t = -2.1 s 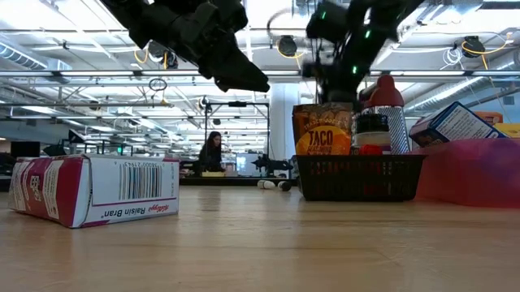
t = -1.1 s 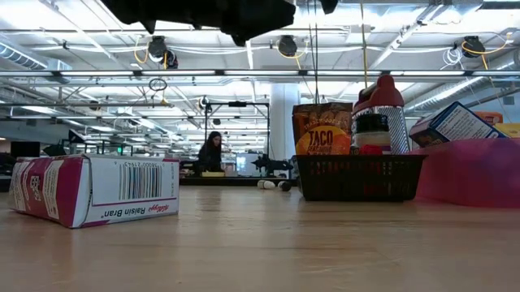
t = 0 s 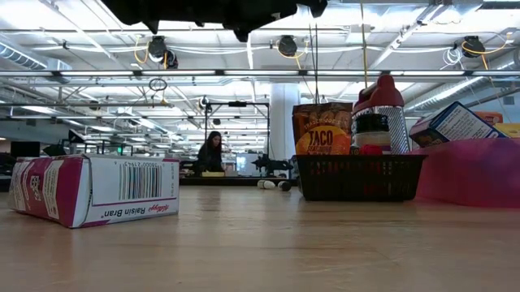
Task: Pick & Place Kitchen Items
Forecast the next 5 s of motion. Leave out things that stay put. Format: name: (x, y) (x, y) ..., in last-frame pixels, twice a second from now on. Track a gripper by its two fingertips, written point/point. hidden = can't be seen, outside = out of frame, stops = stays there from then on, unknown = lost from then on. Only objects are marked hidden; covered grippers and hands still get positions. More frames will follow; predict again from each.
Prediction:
Raisin Bran cereal box: (94, 189) (94, 189) (94, 189) (94, 189) (94, 189) (94, 189) (94, 189) (94, 189) (96, 187) (103, 177) (113, 169)
robot's left gripper: (295, 5)/(294, 2) (294, 9)/(294, 6) (253, 64)/(252, 60) (70, 74)/(64, 66) outside outside outside outside (62, 116)/outside (81, 171)/outside (114, 176)/(36, 180)
robot's right gripper: outside outside outside outside/(289, 6) (287, 4)/(286, 11) (288, 8)/(287, 15) (290, 15)/(289, 22) stops

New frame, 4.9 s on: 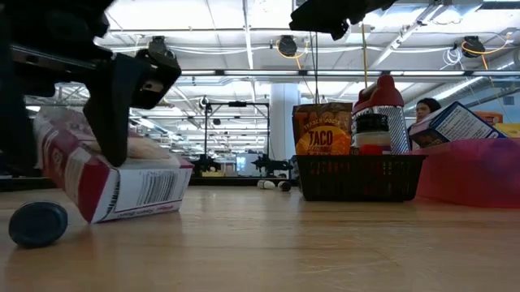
Raisin Bran cereal box: (109, 169) (128, 169) (128, 187) stops
robot's left gripper: (105, 169)/(16, 172) (135, 165)/(68, 169) (98, 156)/outside (61, 226)/outside (14, 235)/outside outside outside outside outside outside outside
robot's right gripper: (290, 14)/(289, 22) (293, 29)/(292, 36) (292, 26)/(291, 33) (291, 22)/(290, 30) (291, 23)/(290, 31) (292, 24)/(291, 32) (292, 25)/(291, 32) (294, 30)/(293, 36) (294, 31)/(293, 37) (294, 31)/(293, 37) (292, 39)/(294, 45)

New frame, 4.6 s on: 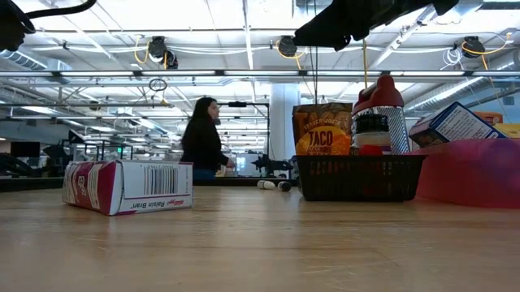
small white bottle: (266, 185) (266, 185) (266, 185) (266, 185) (266, 185) (266, 185) (266, 185) (264, 184) (265, 184) (253, 141) (237, 89)
robot's left gripper: outside (11, 129)/outside (163, 103)/(159, 105) (197, 95)/(197, 96) (202, 94)/(203, 95) (206, 93)/(208, 94) (206, 94)/(208, 94) (206, 94)/(208, 94) (206, 94)/(208, 94) (207, 93)/(209, 94) (228, 72)/(233, 68)
robot's right gripper: (294, 31)/(293, 37) (292, 44)/(294, 49) (289, 84)/(295, 87) (279, 126)/(286, 127) (273, 164)/(280, 164) (268, 168)/(276, 168) (265, 184)/(273, 184) (267, 185)/(273, 184) (271, 185)/(273, 185) (261, 145)/(262, 145) (244, 88)/(245, 88)

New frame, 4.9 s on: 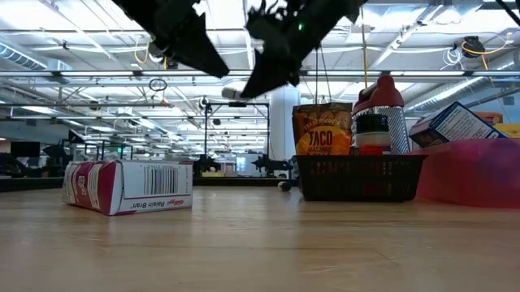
small white bottle: (236, 95) (242, 67) (246, 50) (246, 49) (231, 54) (154, 80) (78, 106) hidden hidden hidden hidden
robot's left gripper: (224, 77)/(228, 74) (229, 70)/(235, 66) (236, 62)/(242, 56) (245, 49)/(249, 42) (247, 46)/(247, 44) (223, 71)/(223, 70) (84, 105)/(79, 100) outside outside outside outside
robot's right gripper: (244, 98)/(245, 98) (255, 60)/(256, 61) (255, 52)/(255, 53) (253, 51)/(254, 52) (254, 52)/(255, 53) (256, 55)/(258, 57) (262, 65)/(264, 66) stops

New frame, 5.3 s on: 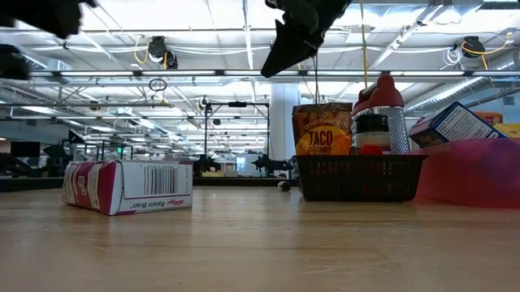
small white bottle with black cap: (284, 186) (284, 186) (284, 186) (284, 186) (284, 186) (284, 186) (279, 174) (264, 136) (248, 92) (236, 60) (231, 66)
robot's left gripper: outside (116, 122)/(108, 117) (169, 107)/(164, 100) (180, 101)/(174, 94) (183, 98)/(177, 91) (183, 98)/(177, 91) (185, 97)/(180, 89) (199, 87)/(195, 80) (217, 73)/(216, 67) (225, 69)/(226, 61) (232, 57)/(231, 47)
robot's right gripper: (262, 73)/(264, 74) (283, 115)/(289, 115) (277, 149)/(287, 151) (282, 178)/(293, 178) (285, 183)/(295, 183) (293, 195)/(297, 194) (288, 180)/(291, 180) (269, 142)/(272, 143) (252, 94)/(254, 96) (243, 67)/(245, 71) (240, 63)/(241, 67)

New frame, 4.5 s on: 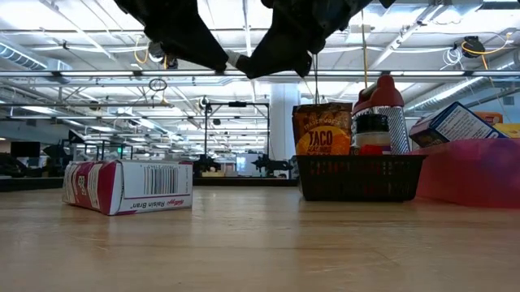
small white bottle with black cap: (236, 60) (231, 66) (226, 72) (221, 78) (187, 92) hidden hidden hidden hidden hidden hidden
robot's left gripper: (225, 69)/(226, 61) (232, 57)/(231, 47) (231, 54)/(230, 52) (215, 70)/(215, 68) (116, 93)/(114, 91) outside outside outside outside outside outside
robot's right gripper: (243, 67)/(245, 71) (240, 63)/(241, 67) (240, 63)/(242, 68) (237, 58)/(240, 66) (241, 63)/(243, 70) (243, 66)/(246, 74) (243, 67)/(246, 74) (243, 67)/(246, 74) (244, 67)/(246, 74) (244, 58)/(245, 69) (212, 69)/(215, 84)

